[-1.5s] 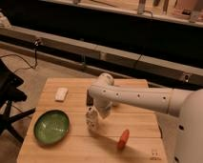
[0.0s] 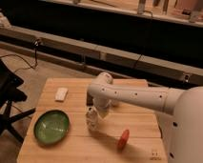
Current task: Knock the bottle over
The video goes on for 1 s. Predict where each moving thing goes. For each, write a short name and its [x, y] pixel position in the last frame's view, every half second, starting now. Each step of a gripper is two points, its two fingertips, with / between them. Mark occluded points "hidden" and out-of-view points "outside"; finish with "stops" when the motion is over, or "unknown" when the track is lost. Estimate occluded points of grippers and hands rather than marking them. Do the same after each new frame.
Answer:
robot's right gripper: [104, 118]/[102, 115] [102, 118]/[100, 116] [100, 117]/[98, 115]

